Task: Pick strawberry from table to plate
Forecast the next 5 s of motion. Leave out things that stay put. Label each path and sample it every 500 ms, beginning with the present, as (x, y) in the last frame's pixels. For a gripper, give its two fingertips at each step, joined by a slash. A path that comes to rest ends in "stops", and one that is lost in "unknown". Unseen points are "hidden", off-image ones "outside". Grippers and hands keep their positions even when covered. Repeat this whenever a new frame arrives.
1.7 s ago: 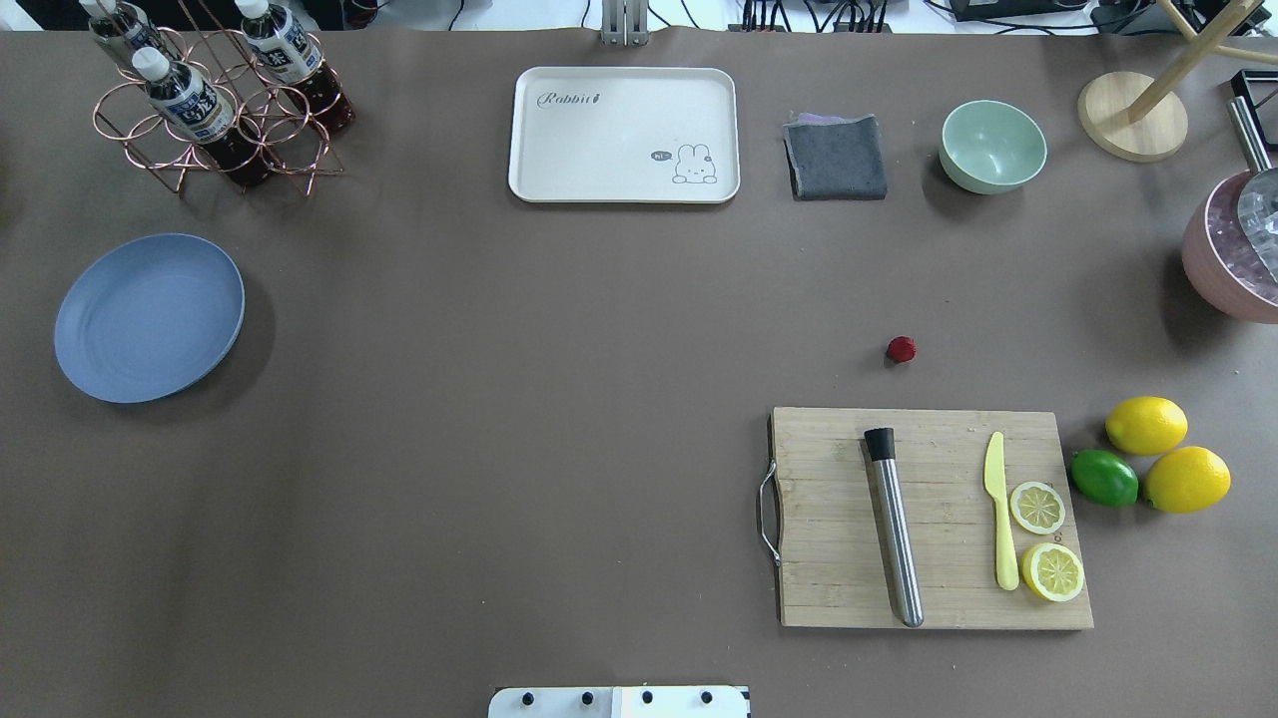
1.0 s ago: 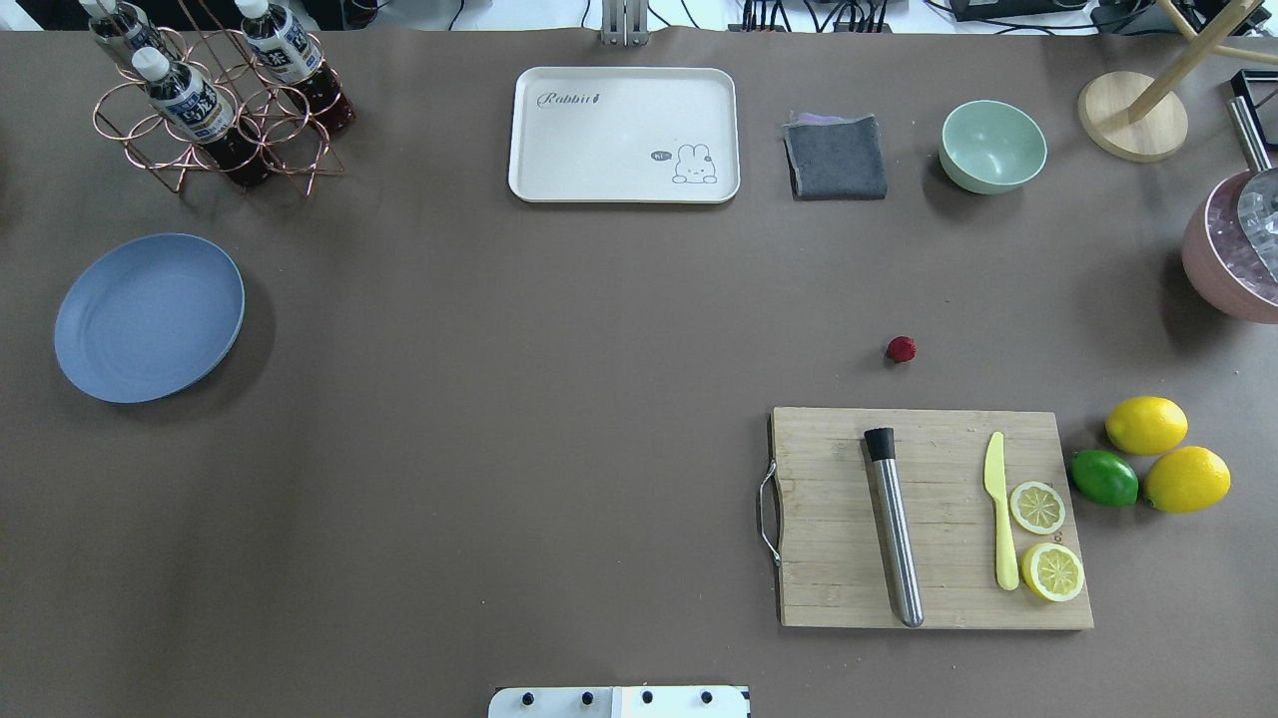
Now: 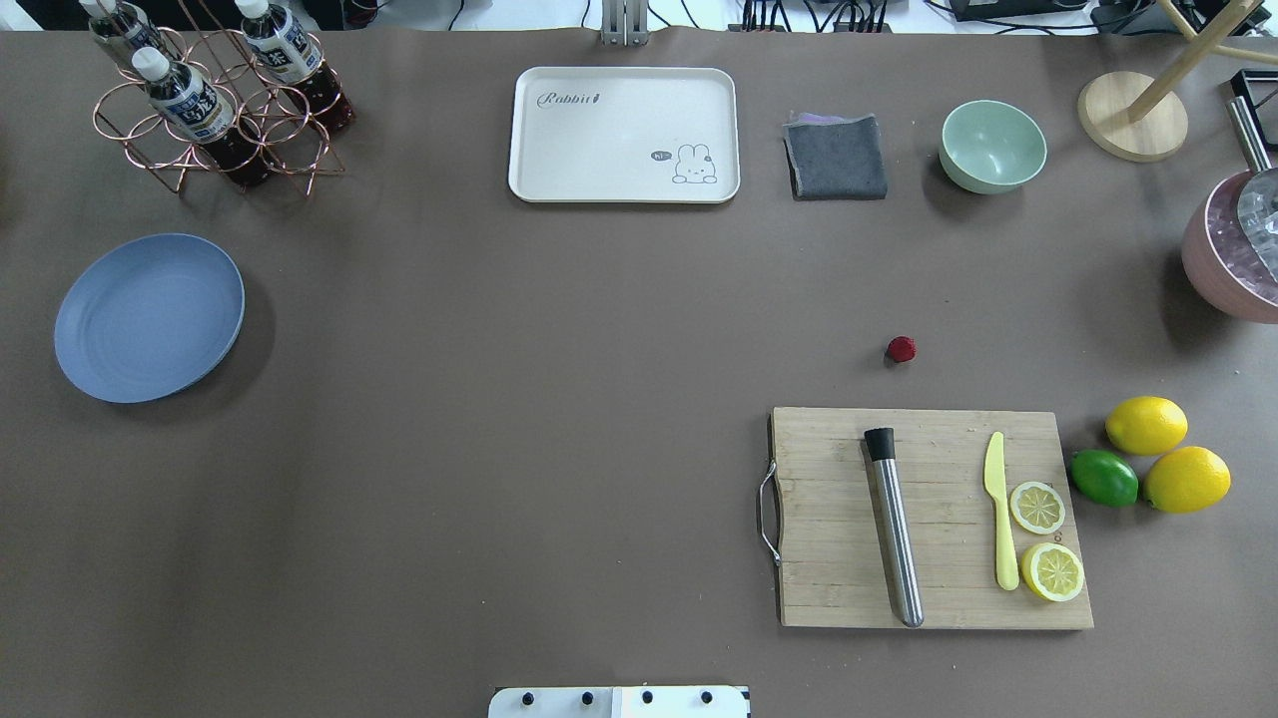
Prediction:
blue plate: (150, 317) (150, 317) (150, 317) (150, 317) (150, 317) (150, 317) (152, 318) (169, 319) (213, 292) (293, 270) (494, 311)
robot's left gripper: outside outside outside outside outside/(19, 243) (3, 258)/(66, 270) (38, 283)/(94, 296) (80, 296)/(91, 298) (117, 273)/(119, 273) (229, 278)/(231, 277) (417, 319)/(419, 318)
robot's right gripper: outside outside outside outside (1245, 249)/outside (1145, 257)/(1223, 240) (1129, 261)/(1206, 245) (1128, 261)/(1206, 244) (1128, 261)/(1206, 245) (1117, 257)/(1193, 240) (1079, 252)/(1153, 236)

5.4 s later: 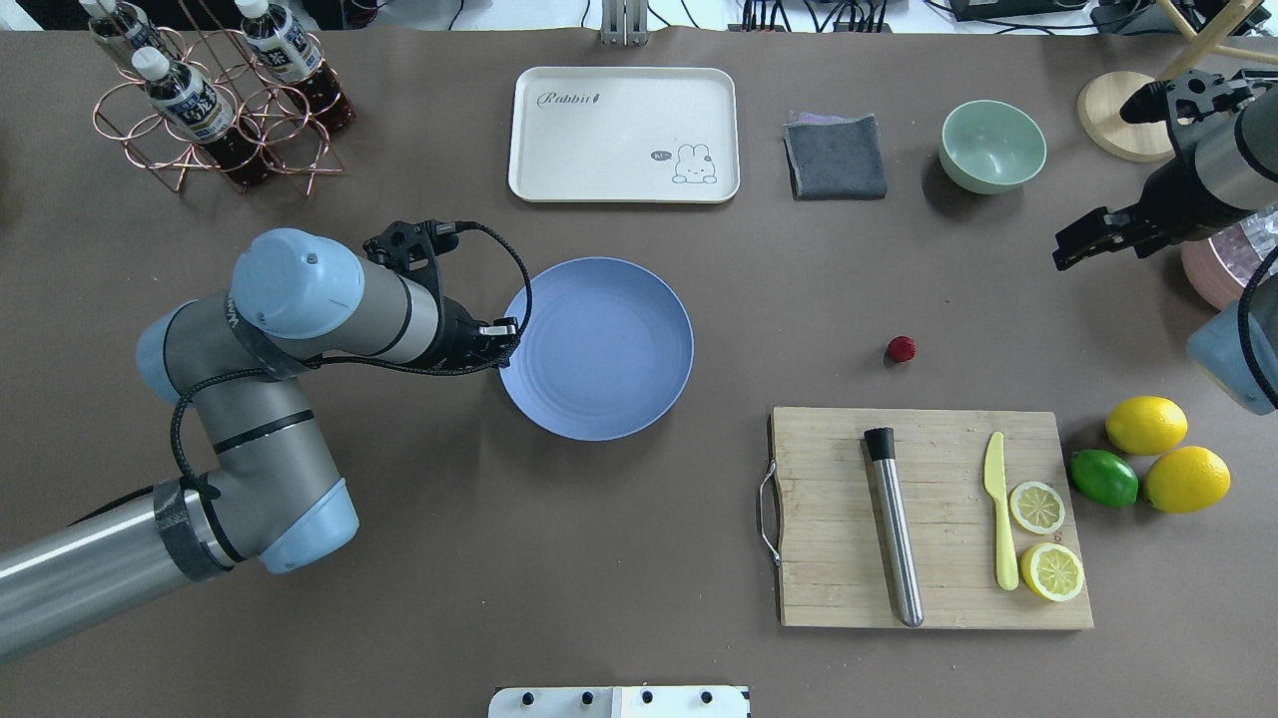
red strawberry: (901, 349) (901, 349) (901, 349) (901, 349) (901, 349) (901, 349) (880, 338) (812, 321) (702, 326) hidden hidden
robot's left gripper: (498, 360)/(500, 360) (510, 369)/(517, 367) (452, 356)/(517, 343) (439, 350)/(508, 336) (438, 349)/(508, 335) (437, 346)/(506, 332) (435, 343)/(504, 329) (414, 333)/(484, 321) (234, 280)/(304, 279) outside/(21, 221) outside
robot's right gripper: (1058, 261)/(1133, 249) (1021, 270)/(1095, 259) (961, 279)/(1034, 267) (908, 320)/(977, 313) (884, 339)/(947, 335) (871, 345)/(930, 344) (868, 340)/(893, 341) (798, 316)/(825, 319) (680, 320)/(707, 326) (630, 339)/(656, 345) (608, 350)/(634, 355)

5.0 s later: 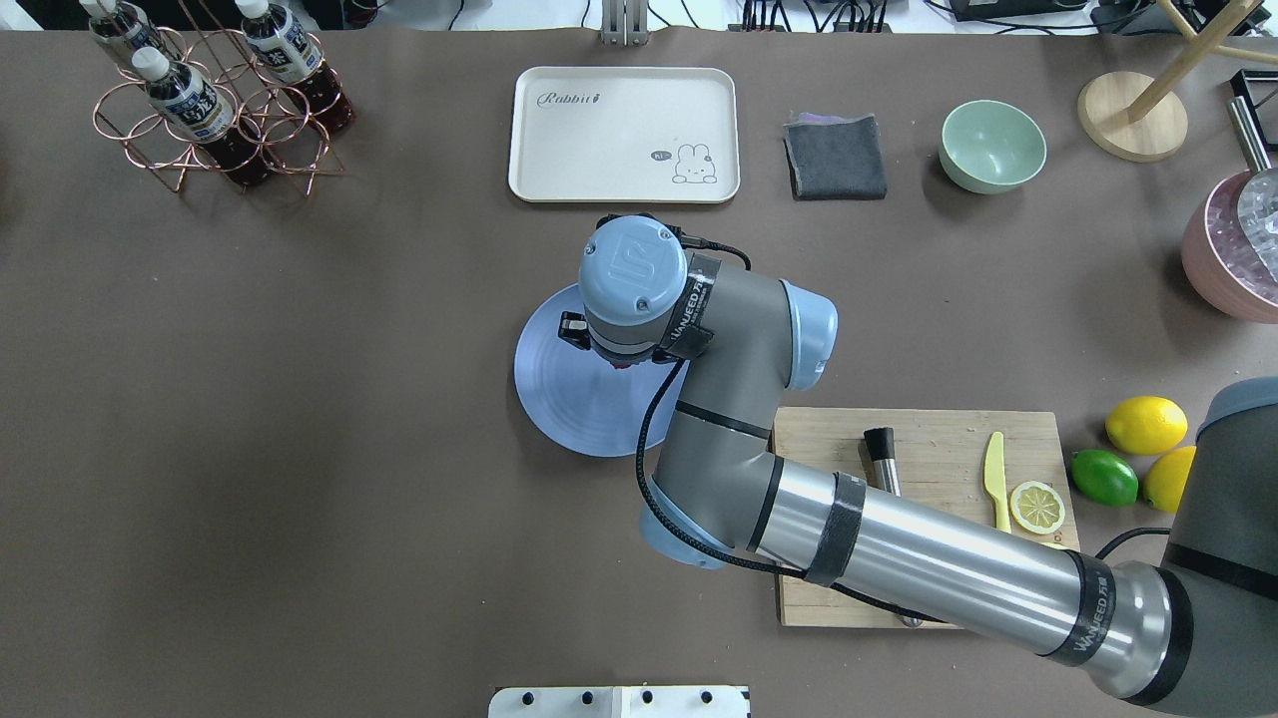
robot's right gripper: (608, 350)/(634, 355) (597, 366)/(623, 370) (593, 371)/(625, 376) (573, 332)/(646, 344) (671, 238)/(746, 248) (907, 181)/(988, 176) (1179, 190)/(1262, 168) outside outside outside outside

